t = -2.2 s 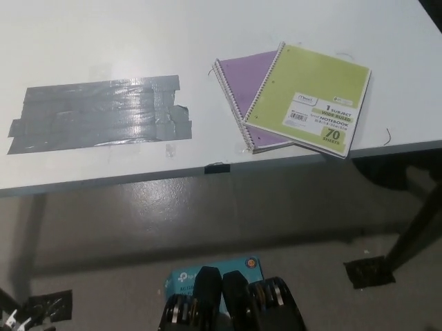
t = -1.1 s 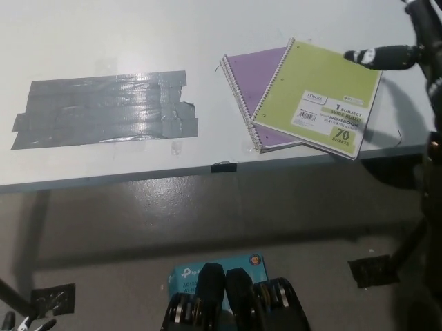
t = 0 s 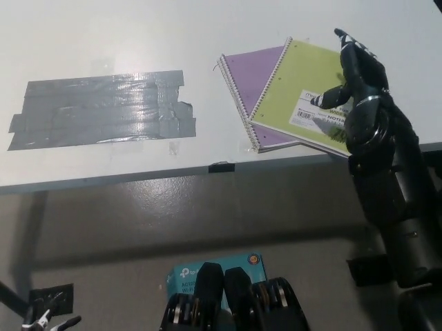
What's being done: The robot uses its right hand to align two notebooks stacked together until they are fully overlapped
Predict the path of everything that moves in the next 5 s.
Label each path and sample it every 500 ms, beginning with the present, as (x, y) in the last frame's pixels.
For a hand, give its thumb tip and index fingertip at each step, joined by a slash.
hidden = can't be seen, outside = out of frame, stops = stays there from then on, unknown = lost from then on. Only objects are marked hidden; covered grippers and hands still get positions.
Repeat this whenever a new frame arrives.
green spiral notebook: (316, 97) (316, 97) (316, 97) (317, 94) (322, 98) (318, 98) (322, 98) (327, 99) (321, 99) (312, 98) (297, 98)
right robot hand: (312, 102)/(336, 31) (313, 110)/(349, 48) (307, 119)/(336, 54) (303, 124)/(312, 86) (309, 128)/(321, 102) (311, 132)/(313, 109) (324, 134)/(318, 112) (338, 136)/(327, 113) (338, 137)/(324, 114) (333, 136)/(317, 113) (319, 135)/(302, 112)
left robot hand: (31, 308)/(79, 319) (39, 306)/(86, 319) (48, 301)/(94, 309) (50, 294)/(97, 302) (56, 292)/(103, 300) (63, 290)/(110, 301) (65, 290)/(113, 302) (65, 292)/(113, 302) (66, 292)/(114, 303) (67, 291)/(116, 304) (70, 291)/(118, 303)

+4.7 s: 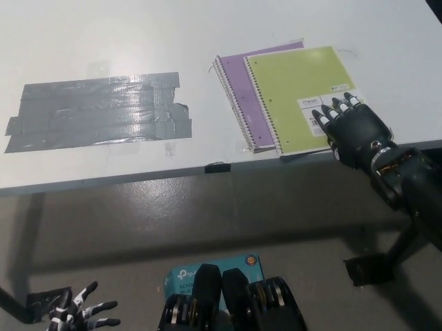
green spiral notebook: (309, 98) (289, 97) (285, 97) (285, 97) (283, 95) (283, 94) (284, 93) (287, 95) stops
right robot hand: (331, 135)/(314, 112) (312, 135)/(295, 112) (308, 134)/(291, 112) (306, 134)/(290, 111) (301, 132)/(289, 109) (299, 131)/(288, 109) (296, 130)/(287, 108) (302, 122)/(294, 96) (316, 81)/(291, 34) outside outside
left robot hand: (68, 291)/(117, 303) (71, 291)/(119, 303) (72, 291)/(121, 304) (73, 291)/(121, 302) (73, 291)/(121, 302) (74, 292)/(122, 302) (75, 293)/(123, 305) (73, 302)/(122, 317) (70, 316)/(116, 329) (64, 325)/(108, 330) (65, 321)/(108, 330)

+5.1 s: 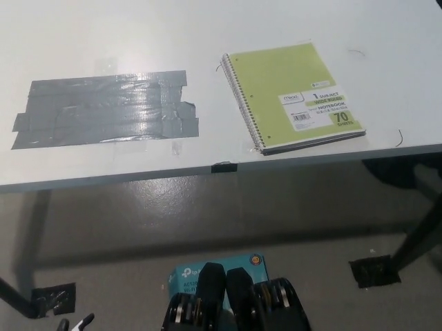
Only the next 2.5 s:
left robot hand: (65, 320)/(108, 330) (59, 317)/(103, 329) (50, 310)/(98, 323) (57, 307)/(96, 328) (57, 296)/(90, 318) (53, 292)/(86, 312)

